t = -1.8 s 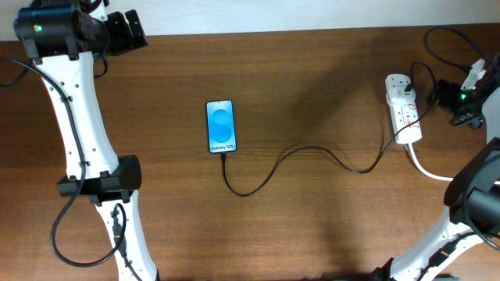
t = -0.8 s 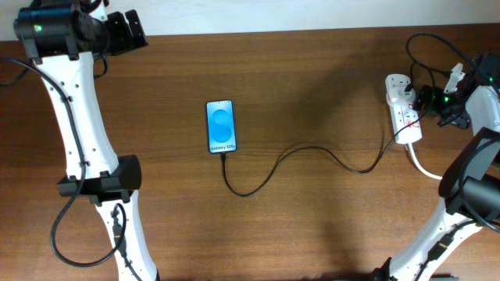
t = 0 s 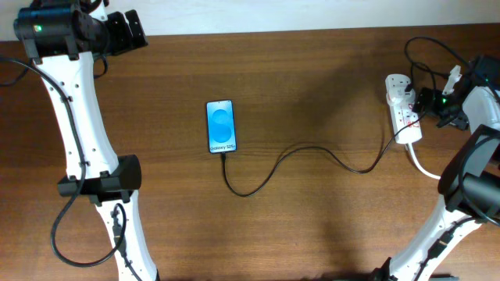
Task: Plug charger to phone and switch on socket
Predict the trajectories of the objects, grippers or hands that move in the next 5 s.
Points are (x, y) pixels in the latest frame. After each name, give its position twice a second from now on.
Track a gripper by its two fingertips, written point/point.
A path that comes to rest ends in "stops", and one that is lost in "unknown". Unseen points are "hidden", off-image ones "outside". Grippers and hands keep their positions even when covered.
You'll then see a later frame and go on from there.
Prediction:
robot's right gripper: (414, 107)/(446, 119) (413, 103)/(445, 115) (412, 105)/(443, 117) (410, 107)/(441, 120) (413, 102)/(445, 115) (411, 104)/(442, 118) (411, 105)/(442, 118) (402, 108)/(433, 121) (413, 104)/(446, 117) stops

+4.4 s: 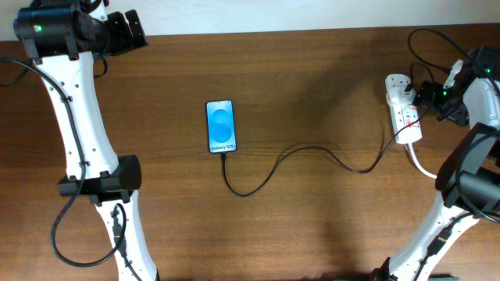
robot's right gripper: (414, 102)/(446, 115) (413, 104)/(445, 117) (412, 104)/(444, 118) (411, 105)/(442, 118) (392, 110)/(422, 123) (412, 105)/(441, 121) (416, 98)/(446, 114) (414, 102)/(444, 119) (412, 105)/(442, 121) stops

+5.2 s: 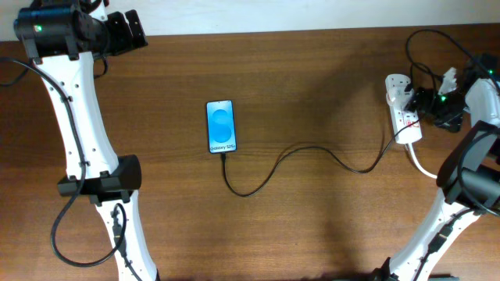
robot's right gripper: (404, 108)/(434, 123) (417, 101)/(446, 118) (417, 99)/(446, 116) (411, 105)/(441, 120) (411, 104)/(441, 120) (410, 105)/(439, 120) (409, 105)/(439, 120) (409, 104)/(438, 120) (408, 105)/(436, 122) (415, 101)/(441, 121) (483, 32)/outside

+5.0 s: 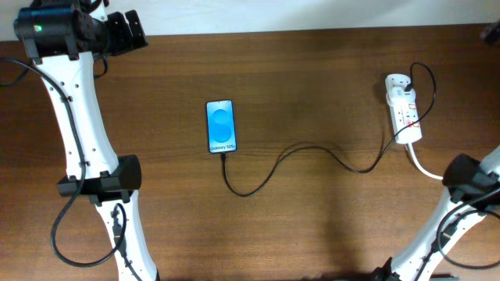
robot's left gripper: (104, 52)/(143, 36) (104, 51)/(143, 36) (104, 51)/(143, 36) (104, 51)/(143, 36) (104, 51)/(143, 36) (104, 51)/(143, 36) (104, 51)/(143, 36) (104, 51)/(143, 36) (104, 51)/(143, 36) (102, 74)/(144, 63) (122, 135)/(166, 140)
robot's right gripper: (483, 32)/outside (360, 13)/(406, 18) (336, 20)/(380, 20) (348, 24)/(403, 11) (368, 62)/(427, 44) (355, 133)/(406, 121) (347, 167)/(391, 159) (343, 173)/(384, 165) stops

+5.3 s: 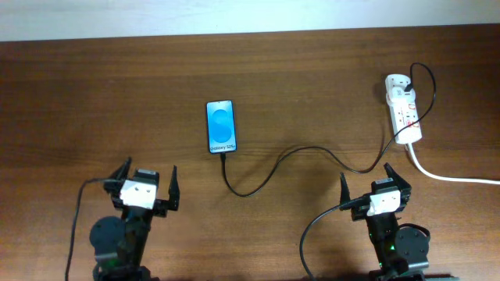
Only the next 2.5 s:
robot's left gripper: (130, 161)/(173, 168) (130, 175)/(172, 180) stops

